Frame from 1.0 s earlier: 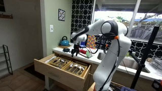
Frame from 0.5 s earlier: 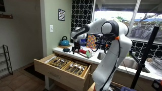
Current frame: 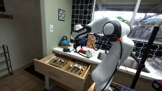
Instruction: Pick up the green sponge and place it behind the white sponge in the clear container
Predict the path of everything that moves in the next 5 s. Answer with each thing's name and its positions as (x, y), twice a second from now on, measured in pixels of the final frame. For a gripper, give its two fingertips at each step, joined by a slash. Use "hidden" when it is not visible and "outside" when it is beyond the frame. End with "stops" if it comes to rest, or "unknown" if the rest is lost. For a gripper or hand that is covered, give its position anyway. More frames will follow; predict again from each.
gripper: (81, 48)/(76, 51) (84, 48)/(79, 50) (86, 49)/(80, 51) (89, 51)/(83, 52) (89, 52)/(84, 52) (89, 53)/(84, 53) (88, 53)/(86, 53) (88, 53)/(87, 53) (87, 51)/(86, 51) (87, 50)/(86, 49) (87, 49)/(86, 49)

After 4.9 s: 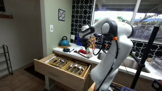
green sponge: (87, 51) (89, 51) (91, 52) (91, 52) (91, 52) (90, 52) (89, 53) (88, 53) (89, 54) stops
gripper: (87, 49)/(86, 49) (88, 50)/(87, 50) (89, 51)/(89, 51) (90, 51)/(89, 51) (90, 50)/(89, 50) (88, 50)/(88, 50) (86, 51)/(86, 51) (87, 52)/(87, 52) (89, 53)/(88, 53) (89, 54)/(87, 53) (90, 53)/(85, 52)

